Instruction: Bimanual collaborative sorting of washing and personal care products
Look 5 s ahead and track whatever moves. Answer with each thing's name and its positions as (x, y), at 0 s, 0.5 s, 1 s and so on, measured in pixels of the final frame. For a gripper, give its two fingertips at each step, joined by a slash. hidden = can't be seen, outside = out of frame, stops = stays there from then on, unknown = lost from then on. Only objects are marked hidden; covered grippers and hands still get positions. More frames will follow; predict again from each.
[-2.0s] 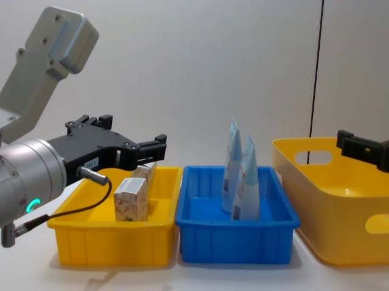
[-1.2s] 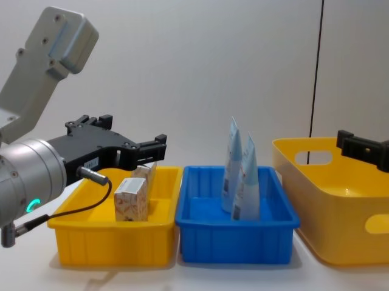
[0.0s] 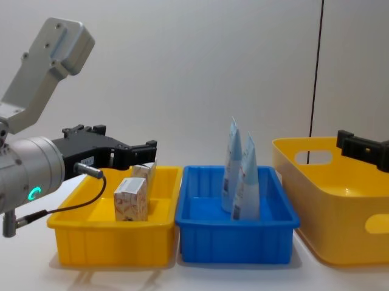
red floral tissue pack: (131, 207) (131, 207) (131, 207) (131, 207) (131, 207) (131, 207) (131, 207) (127, 206) (120, 206) (115, 200) (117, 172)
left gripper: (101, 130)/(153, 147) (98, 150)/(149, 165) (100, 167)/(150, 181) (100, 173)/(150, 186) (101, 178)/(150, 191) (101, 183)/(150, 195) (101, 186)/(147, 198) (105, 189)/(142, 199) (104, 192)/(133, 198) (101, 185)/(127, 192) (103, 152)/(129, 159)

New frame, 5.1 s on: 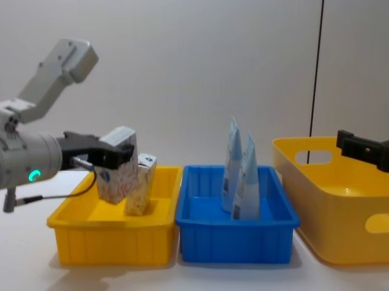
red floral tissue pack: (118, 165) (126, 136) (135, 113) (145, 98) (156, 94) (174, 105) (184, 121) (185, 130) (189, 131) stops
left gripper: (104, 144)/(130, 151) (112, 111)/(138, 122) (123, 83)/(147, 98) (138, 64)/(157, 82) (151, 55)/(167, 77) (171, 63)/(184, 87) (182, 81)/(193, 103) (184, 90)/(194, 112) (186, 90)/(198, 113) stops
right gripper: (341, 138)/(388, 132) (341, 138)/(388, 132) (341, 138)/(388, 132) (341, 138)/(388, 132) (341, 138)/(388, 132) (341, 138)/(388, 132) (341, 138)/(388, 132) (341, 138)/(388, 132) (341, 138)/(388, 132) (338, 137)/(388, 129) (324, 130)/(375, 121)

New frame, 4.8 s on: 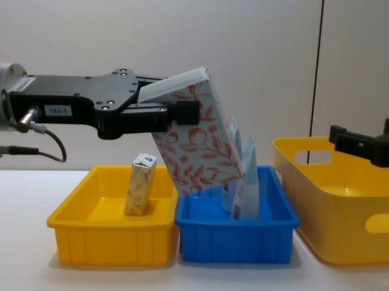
right gripper: (333, 134)/(387, 126) (311, 124)/(356, 113) (293, 116)/(327, 102) (288, 118)/(308, 101) (293, 123)/(296, 103) (305, 126)/(289, 105) (290, 126)/(272, 105) (268, 125)/(253, 105) (244, 127)/(233, 108) (214, 141)/(209, 113) (188, 154)/(188, 119)

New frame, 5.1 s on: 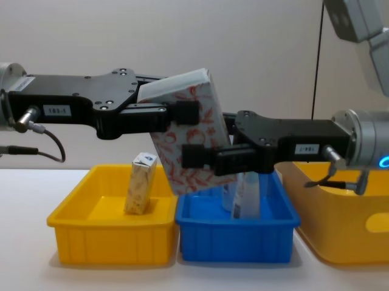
red floral tissue pack: (188, 132) (184, 132) (196, 127) (208, 121) (235, 116) (278, 111) (311, 104) (328, 100) (341, 103) (349, 117) (346, 122)
left gripper: (187, 90)/(198, 112) (187, 90)/(198, 112) (190, 88)/(197, 117) (194, 86)/(196, 121) stops
right gripper: (184, 156)/(184, 121) (176, 156)/(180, 131) (188, 149)/(192, 125) (199, 142)/(203, 119) (226, 137)/(230, 115) (267, 131)/(275, 111) (300, 121)/(312, 105) (317, 114)/(332, 101) (331, 115)/(349, 105) (338, 127)/(358, 118) (335, 131)/(355, 123)

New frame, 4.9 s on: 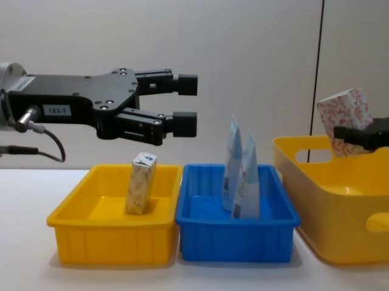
red floral tissue pack: (347, 123) (343, 118) (316, 181) (317, 187) stops
right gripper: (336, 132)/(356, 124) (331, 128)/(353, 121) (330, 132)/(359, 118) (323, 121)/(356, 108) (322, 103)/(360, 93) (317, 97)/(360, 88) (303, 112)/(353, 103) (283, 135)/(335, 124) (263, 152)/(313, 139) (249, 159)/(297, 145) (235, 166)/(280, 150)

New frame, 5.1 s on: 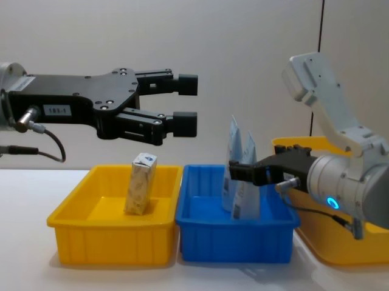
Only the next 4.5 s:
light blue cleanser tube: (246, 184) (245, 184) (244, 184) (250, 186) (258, 157) (278, 112) (316, 101) hidden hidden hidden
right gripper: (232, 168)/(277, 151) (235, 166)/(266, 156) (238, 165)/(255, 161) (249, 162)/(263, 159) (258, 128)/(272, 126) (284, 80)/(298, 79) (324, 68)/(338, 68) (342, 85)/(358, 83) (355, 106)/(372, 104) (367, 127)/(386, 124)

